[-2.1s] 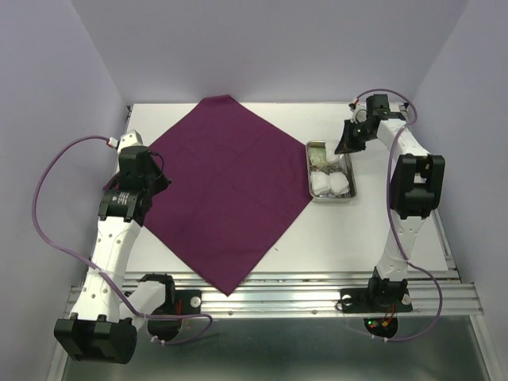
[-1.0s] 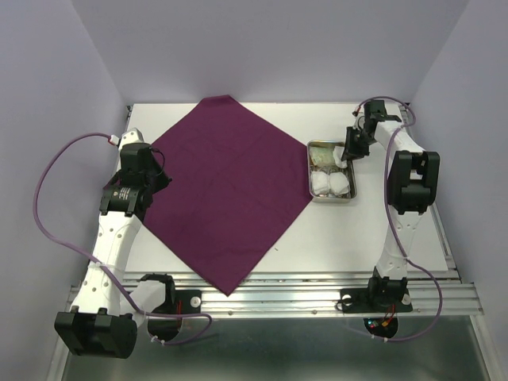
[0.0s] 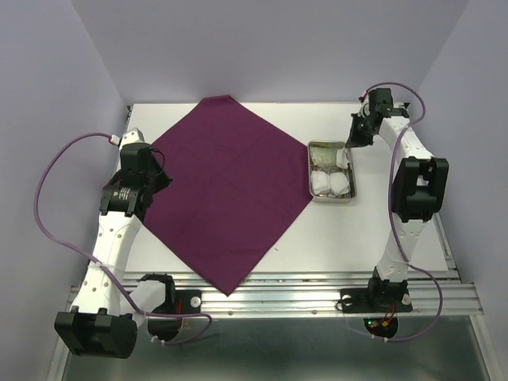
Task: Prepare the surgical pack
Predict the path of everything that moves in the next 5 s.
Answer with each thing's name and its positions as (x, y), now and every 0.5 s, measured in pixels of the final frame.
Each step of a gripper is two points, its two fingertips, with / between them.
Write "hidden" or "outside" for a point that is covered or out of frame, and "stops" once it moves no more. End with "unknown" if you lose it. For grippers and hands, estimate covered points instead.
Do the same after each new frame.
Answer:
white gauze pad: (342, 159) (342, 159) (341, 159) (341, 159) (342, 159) (321, 158) (292, 159) (242, 164) (204, 169) (197, 167) (198, 165)
metal tray with supplies: (331, 171) (331, 171) (331, 171) (331, 171) (330, 171) (310, 172) (282, 174) (234, 180) (194, 186) (187, 183) (187, 180)
right gripper: (346, 146)/(350, 148) (337, 156)/(341, 158) (340, 145)/(346, 147) (346, 166)/(354, 172) (349, 169)/(353, 173) (329, 169)/(333, 172) (301, 168)/(305, 171) (254, 172)/(258, 175) (215, 178)/(219, 181) (208, 178)/(213, 181) (232, 172)/(238, 176)

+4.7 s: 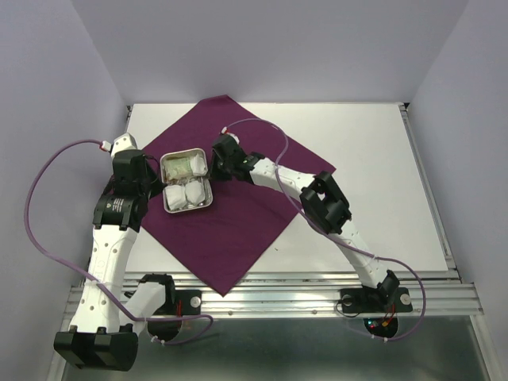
white gauze pad: (198, 165) (198, 165) (198, 164) (198, 164) (199, 164) (211, 164) (225, 164) stops
metal tray with supplies: (187, 180) (187, 180) (187, 180) (187, 180) (188, 180) (200, 179) (214, 179) stops
purple cloth: (220, 188) (220, 188) (220, 188) (220, 188) (221, 188) (233, 188) (249, 187) (250, 187) (250, 187) (251, 187) (254, 187)
left gripper: (167, 184)/(156, 194) (169, 183)/(158, 193) (170, 182)/(159, 192) (171, 181)/(160, 191) (171, 181)/(160, 190) (172, 179)/(160, 189) (169, 176)/(152, 188) (156, 183)/(142, 193) (151, 183)/(141, 192) (152, 175)/(147, 182) (177, 169)/(174, 173)
right gripper: (210, 176)/(214, 179) (252, 168)/(260, 172) (295, 159)/(305, 165) (312, 164)/(320, 168) (317, 169)/(320, 172) (332, 169)/(335, 173) (339, 167)/(350, 174) (338, 163)/(351, 170) (322, 162)/(333, 168) (282, 169)/(294, 173) (258, 174)/(269, 177)

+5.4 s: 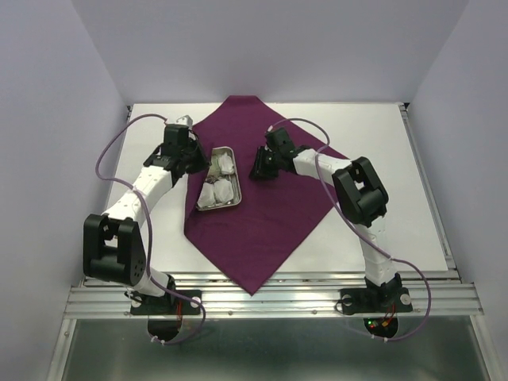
left gripper: (210, 164)/(208, 167) (224, 167)/(221, 171) (238, 171)/(234, 175) (251, 172)/(242, 176) (229, 153)/(213, 161) (207, 163)/(193, 173) (202, 194)/(190, 202) (203, 212)/(195, 217) (205, 215)/(198, 222) (204, 220)/(199, 227) (201, 218)/(197, 225)
right gripper: (250, 176)/(260, 179) (253, 176)/(262, 180) (256, 176)/(264, 181) (263, 175)/(272, 181) (267, 172)/(279, 180) (258, 173)/(267, 178) (253, 175)/(257, 177) stops

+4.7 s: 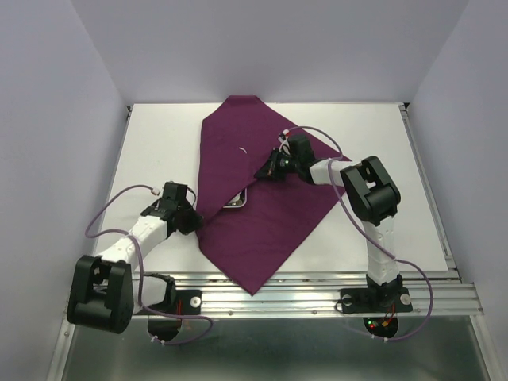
left gripper: (203, 220)/(199, 227) (199, 217)/(195, 223) (200, 217)/(196, 224) (201, 217)/(197, 224) (210, 214)/(206, 221) (226, 208)/(222, 214) (229, 206)/(225, 212) (229, 204)/(224, 210) (218, 201)/(213, 206) (215, 206)/(210, 212) (212, 210)/(207, 216)

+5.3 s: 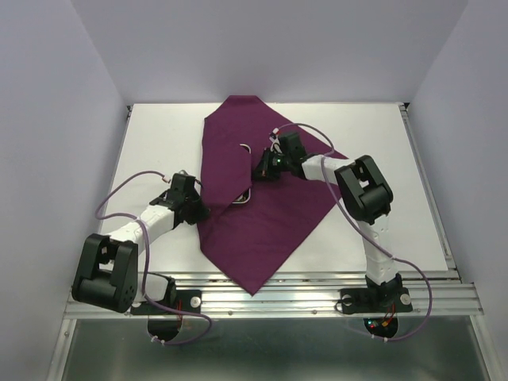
left gripper: (210, 212)/(206, 218) (206, 211)/(201, 217) (205, 212)/(201, 218) (204, 216)/(200, 223) (202, 221)/(197, 228) (201, 220)/(194, 230) (203, 222)/(192, 234) (216, 235)/(202, 244) (240, 265)/(220, 271) (251, 283)/(231, 290) (250, 278)/(235, 288)

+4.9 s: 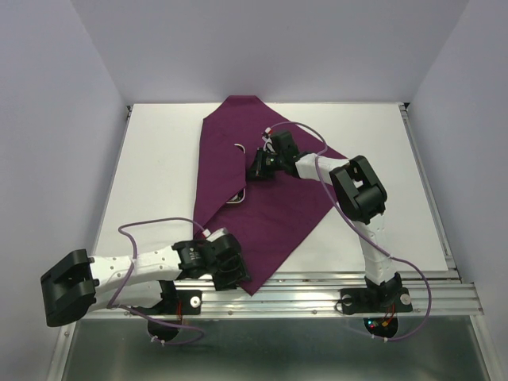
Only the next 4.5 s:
purple cloth: (261, 187) (261, 187) (261, 187) (261, 187) (261, 186) (262, 171) (261, 164) stops
left gripper: (250, 279)/(235, 289) (248, 278)/(237, 286) (246, 275)/(236, 282) (244, 271)/(235, 277) (239, 263)/(234, 268) (229, 218)/(226, 223) (233, 190)/(230, 195) (237, 170)/(233, 175) (240, 160)/(236, 165) (243, 163)/(238, 167)
right gripper: (246, 175)/(249, 178) (246, 175)/(249, 178) (246, 174)/(249, 177) (246, 173)/(249, 176) (246, 173)/(249, 176) (246, 173)/(249, 176) (246, 173)/(250, 177) (250, 170)/(254, 175) (255, 165)/(259, 172) (255, 166)/(260, 172)

